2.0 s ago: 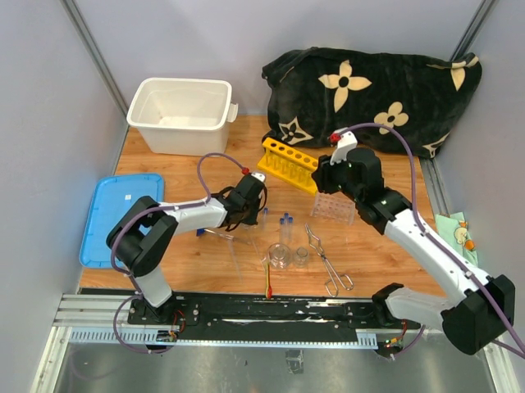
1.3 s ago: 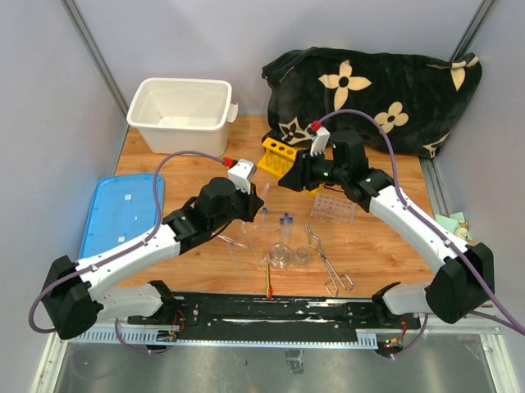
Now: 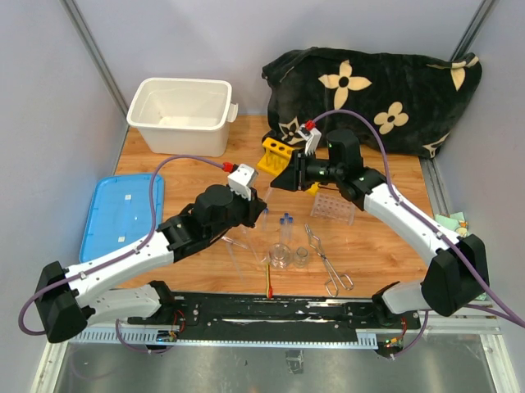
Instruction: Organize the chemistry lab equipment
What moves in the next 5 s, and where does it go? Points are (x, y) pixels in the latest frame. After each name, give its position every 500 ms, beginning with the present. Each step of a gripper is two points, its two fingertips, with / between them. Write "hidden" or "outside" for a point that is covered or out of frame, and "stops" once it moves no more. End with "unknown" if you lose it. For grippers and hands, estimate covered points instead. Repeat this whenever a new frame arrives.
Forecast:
clear glass test tube: (265, 201) (265, 201) (274, 193) hidden hidden hidden hidden hidden hidden hidden (285, 162)
robot's left gripper: (264, 202)/(266, 203) (265, 201)/(267, 202) (259, 199)/(275, 207) (255, 209)/(271, 214) (256, 216)/(271, 222) (257, 217)/(272, 223) (258, 218)/(272, 223) (258, 218)/(272, 223) (258, 219)/(272, 224) stops
robot's right gripper: (271, 184)/(274, 183) (269, 185)/(270, 185) (277, 180)/(279, 179) (285, 161)/(287, 160) (283, 151)/(286, 150) (284, 151)/(287, 150) (285, 147)/(287, 146) (284, 149)/(286, 148) (283, 153)/(286, 151) (282, 151)/(288, 149) (306, 143)/(313, 140)

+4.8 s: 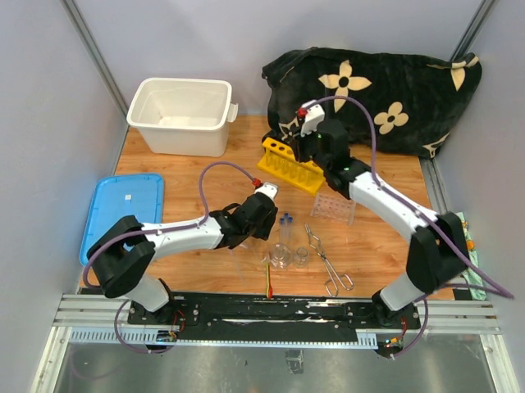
robot's left gripper: (257, 222)/(269, 227) (253, 218)/(262, 220) (257, 219)/(265, 221) (259, 221)/(267, 223) (264, 224)/(264, 224) (268, 217)/(269, 217) (279, 221)/(279, 222) (276, 218)/(277, 219) (277, 220)/(278, 220) (277, 219)/(278, 220) (271, 213)/(285, 223)
robot's right gripper: (291, 143)/(297, 140) (321, 156)/(328, 153) (325, 163)/(331, 161) (325, 164)/(331, 162) (325, 166)/(331, 163) (314, 173)/(322, 170) (292, 201)/(301, 198) (288, 205)/(295, 203) (285, 202)/(291, 200) stops

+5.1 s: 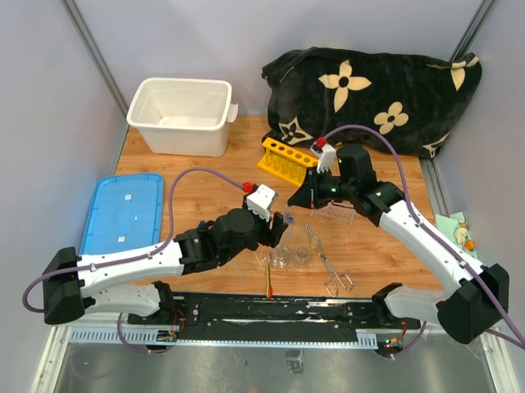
blue-capped tube: (285, 214) hidden hidden hidden hidden hidden hidden hidden (339, 202) stops
robot's left gripper: (271, 212)/(288, 223) (270, 216)/(289, 227) (263, 222)/(283, 230) (263, 224)/(282, 233) (263, 225)/(282, 233) (263, 225)/(282, 233) (263, 225)/(281, 233) (263, 225)/(281, 233) (263, 226)/(281, 234) (271, 228)/(287, 234) (268, 223)/(284, 228)
robot's right gripper: (290, 201)/(291, 201) (331, 180)/(332, 179) (351, 181)/(352, 181) (345, 180)/(346, 180) (345, 183)/(346, 183) (345, 185)/(346, 185) (343, 187)/(345, 187) (338, 189)/(346, 188) (345, 180)/(353, 180) (353, 183)/(361, 183) (353, 185)/(361, 184)

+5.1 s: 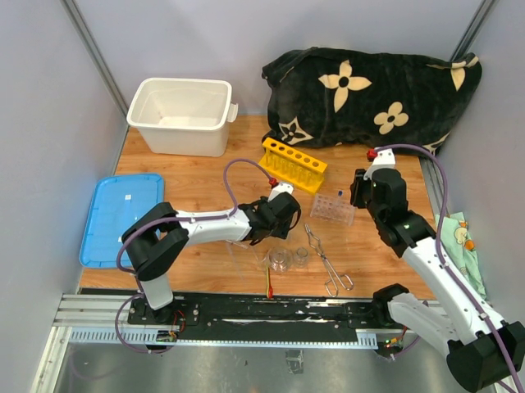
robot's left gripper: (267, 223)/(283, 228) (267, 225)/(282, 230) (273, 228)/(279, 230) (279, 215)/(282, 216) (283, 218)/(286, 219) (283, 217)/(285, 219) (281, 216)/(283, 218) (280, 216)/(283, 217) (280, 215)/(282, 216) (274, 211)/(286, 219) (274, 215)/(293, 227)
robot's right gripper: (353, 185)/(361, 185) (353, 186)/(361, 186) (353, 186)/(361, 186) (344, 189)/(352, 189) (305, 190)/(312, 188) (288, 201)/(293, 199) (286, 203)/(292, 200) (285, 204)/(289, 202) (283, 204)/(286, 203) (285, 203)/(286, 203) (317, 186)/(319, 186)

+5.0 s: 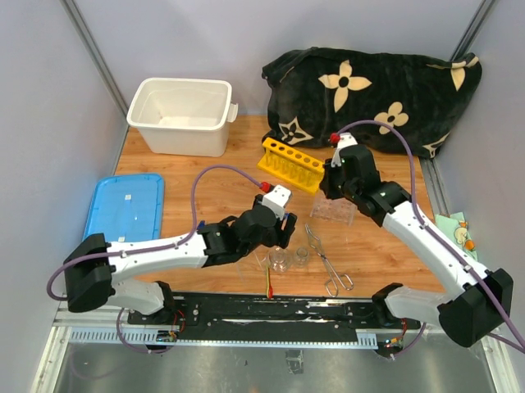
robot's left gripper: (274, 216)/(294, 227) (277, 223)/(296, 233) (277, 225)/(296, 234) (277, 225)/(296, 234) (277, 225)/(296, 234) (277, 225)/(295, 234) (277, 225)/(295, 235) (277, 225)/(295, 235) (267, 226)/(283, 231) (274, 220)/(290, 225) (273, 224)/(288, 229)
robot's right gripper: (323, 184)/(324, 183) (364, 187)/(366, 187) (359, 186)/(360, 186) (353, 184)/(355, 184) (351, 186)/(353, 186) (350, 187)/(351, 187) (348, 187)/(352, 187) (348, 187)/(352, 188) (366, 178)/(371, 178) (367, 184)/(371, 184) (367, 185)/(371, 185)

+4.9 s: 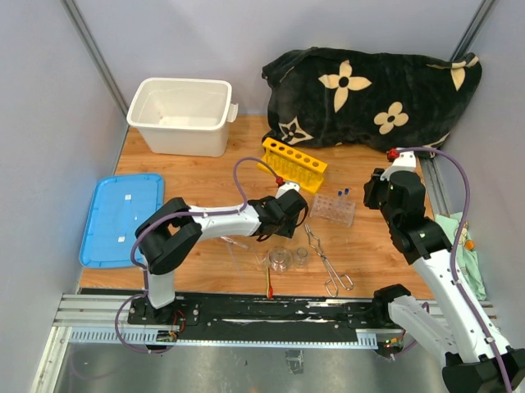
blue-capped tube: hidden hidden hidden (265, 208) (271, 211) (278, 214) (278, 214) (278, 214) hidden hidden hidden
robot's left gripper: (273, 224)/(289, 229) (272, 227)/(286, 231) (276, 229)/(278, 229) (261, 220)/(263, 221) (276, 222)/(278, 223) (274, 218)/(276, 220) (274, 218)/(276, 220) (275, 217)/(276, 218) (273, 215)/(276, 217) (272, 215)/(292, 226) (277, 226)/(294, 236)
robot's right gripper: (367, 184)/(371, 185) (367, 186)/(371, 186) (364, 186)/(369, 187) (337, 182)/(342, 181) (288, 201)/(294, 199) (282, 202)/(288, 200) (281, 200)/(285, 198) (280, 200)/(284, 199) (279, 199)/(281, 198) (304, 192)/(307, 192) (335, 186)/(339, 185)

